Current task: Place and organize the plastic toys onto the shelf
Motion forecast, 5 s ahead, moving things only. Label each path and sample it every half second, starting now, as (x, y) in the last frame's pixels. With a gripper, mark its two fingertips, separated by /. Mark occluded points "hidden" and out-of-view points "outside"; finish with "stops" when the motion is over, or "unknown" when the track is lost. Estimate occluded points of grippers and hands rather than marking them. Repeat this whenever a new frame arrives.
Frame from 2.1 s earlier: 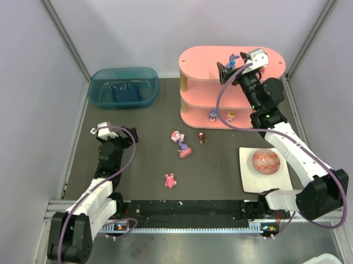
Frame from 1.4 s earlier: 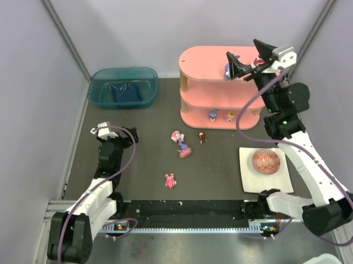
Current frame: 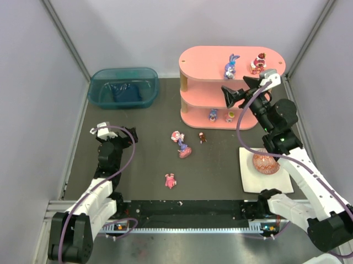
blue long-eared bunny figure: (231, 67) (231, 67) (231, 67) (231, 67) (231, 67) (231, 65) (233, 64) (236, 63) (235, 61) stops
robot's right gripper: (223, 85)/(243, 77) (223, 78)/(243, 71) (222, 76)/(240, 70) (221, 76)/(238, 70) (222, 74)/(236, 70) (224, 73)/(233, 70) (226, 72)/(235, 69) (229, 70)/(238, 69) (228, 68)/(237, 67) stops

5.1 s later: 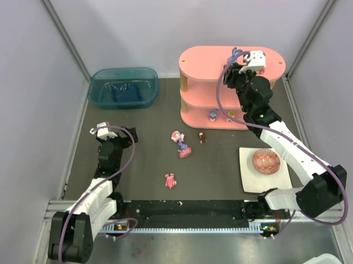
robot's left gripper: (118, 133)/(133, 127) (118, 133)/(133, 127) (118, 133)/(133, 127) (118, 133)/(133, 127) (118, 133)/(133, 127) (118, 132)/(133, 127) (120, 131)/(135, 127) (123, 130)/(139, 127) (128, 134)/(143, 132) (135, 136)/(148, 134) (134, 135)/(147, 132)
robot's right gripper: (225, 66)/(235, 65) (224, 66)/(236, 65) (221, 66)/(240, 65) (223, 67)/(243, 66) (225, 76)/(247, 75) (259, 93)/(283, 96) (256, 108)/(279, 113) (249, 114)/(271, 118) (231, 122)/(251, 121) (191, 140)/(205, 129) (172, 136)/(178, 120)

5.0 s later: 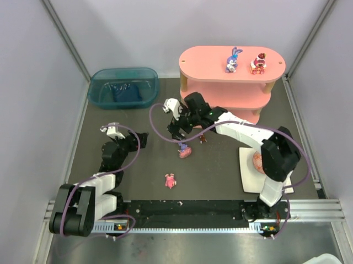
pink and white figure: (177, 136) (177, 136) (177, 136) (177, 136) (177, 136) (177, 136) (176, 135) hidden hidden hidden (184, 56)
robot's left gripper: (134, 135)/(147, 132) (133, 134)/(146, 131) (132, 134)/(145, 131) (131, 134)/(144, 130) (131, 134)/(144, 130) (131, 134)/(144, 130) (129, 133)/(142, 129) (119, 135)/(132, 128) stops
robot's right gripper: (172, 138)/(178, 122) (173, 141)/(176, 125) (174, 144)/(177, 128) (175, 145)/(178, 128) (174, 144)/(177, 129) (174, 141)/(176, 132) (174, 141)/(176, 132) (159, 127)/(165, 118) (154, 105)/(164, 96) (168, 59)/(184, 55) (176, 53)/(192, 51)

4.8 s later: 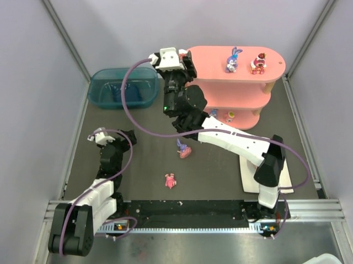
robot's right gripper: (172, 53)/(188, 51) (189, 46)/(206, 44) (195, 50)/(211, 49) (197, 55)/(212, 55) (198, 57)/(212, 56) (199, 58)/(214, 58) (200, 61)/(214, 61) (200, 61)/(214, 62) (200, 61)/(214, 62) (198, 62)/(215, 62) (195, 61)/(216, 61)

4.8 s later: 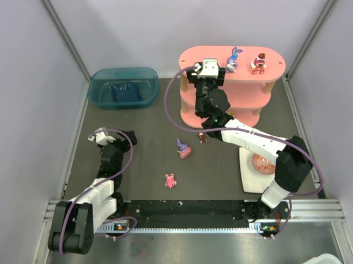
robot's right gripper: (197, 62)/(216, 63) (195, 44)/(221, 46) (208, 39)/(241, 39) (250, 72)/(280, 75) (208, 129)/(229, 120) (181, 163)/(197, 150) (181, 159)/(193, 152) (187, 147)/(187, 147) (184, 147)/(184, 147) (184, 148)/(184, 147) (187, 153)/(187, 153)

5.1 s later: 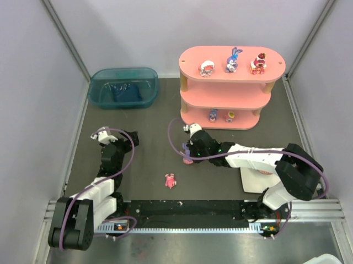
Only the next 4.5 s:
purple bunny figure with pink base: (188, 155) (190, 158) (190, 158) (190, 158) (190, 159) (192, 160) (192, 163) stops
robot's right gripper: (190, 155)/(190, 155) (195, 158)/(196, 158) (188, 155)/(198, 145) (187, 159)/(195, 150) (189, 158)/(194, 154) (194, 158)/(200, 157) (189, 161)/(201, 162) (192, 158)/(200, 152) (191, 152)/(196, 146) (187, 155)/(189, 151)

